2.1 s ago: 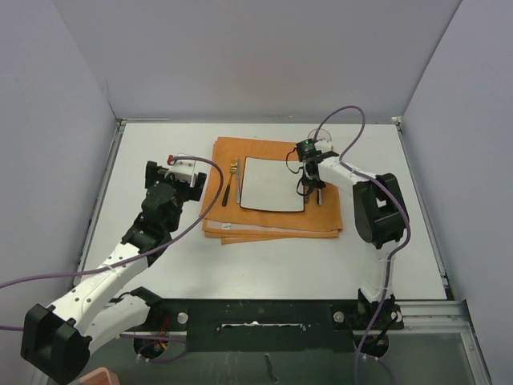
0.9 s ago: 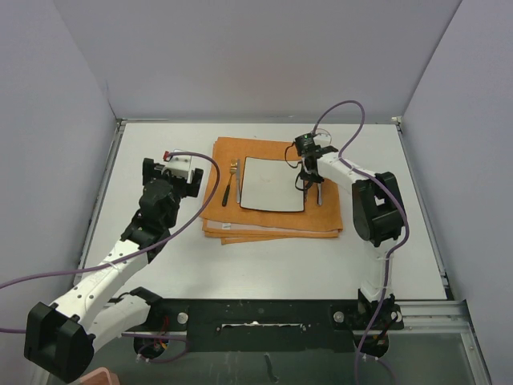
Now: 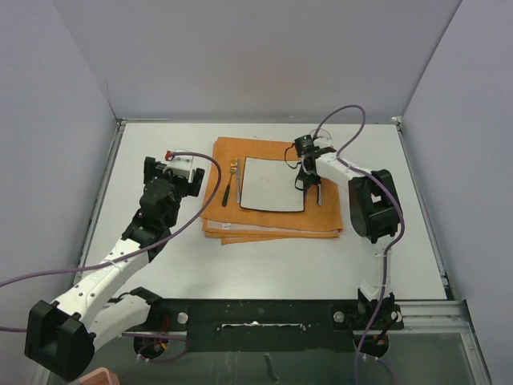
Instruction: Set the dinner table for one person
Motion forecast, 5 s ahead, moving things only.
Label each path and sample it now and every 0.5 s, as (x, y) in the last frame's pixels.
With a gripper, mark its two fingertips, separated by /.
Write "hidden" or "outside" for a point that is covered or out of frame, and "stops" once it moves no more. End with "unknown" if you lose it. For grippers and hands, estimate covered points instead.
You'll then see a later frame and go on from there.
robot's left gripper: (160, 161)/(193, 169) (160, 161)/(194, 169) (161, 161)/(194, 168) (161, 161)/(194, 168) (161, 161)/(194, 168) (178, 165)/(185, 167) (177, 161)/(201, 166) (199, 165)/(201, 165) (198, 168)/(217, 172) (217, 165)/(232, 167) (224, 170)/(225, 170)
robot's right gripper: (307, 180)/(312, 182) (309, 182)/(311, 182) (312, 185)/(314, 185) (313, 185)/(315, 185) (306, 181)/(322, 181) (313, 158)/(315, 159) (310, 177)/(322, 177) (310, 181)/(316, 180) (312, 183)/(321, 182) (314, 185)/(322, 184) (325, 192)/(327, 192)

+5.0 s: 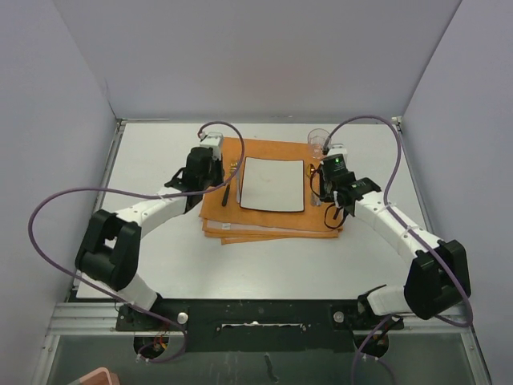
robot's left gripper: (222, 172)/(224, 172) (187, 182)/(209, 185) (158, 188)/(190, 192) (152, 173)/(188, 180) (143, 165)/(182, 173) (143, 165)/(182, 173) (143, 198)/(177, 199) (134, 202)/(165, 199) (147, 198)/(176, 198) (147, 196)/(176, 198) (153, 201)/(179, 203)
robot's right gripper: (326, 193)/(328, 193) (325, 198)/(343, 198) (324, 189)/(354, 180) (328, 164)/(362, 154) (329, 164)/(363, 154) (329, 164)/(363, 154) (332, 194)/(363, 191) (341, 196)/(371, 192) (328, 208)/(354, 200) (327, 203)/(353, 195) (325, 204)/(349, 195)

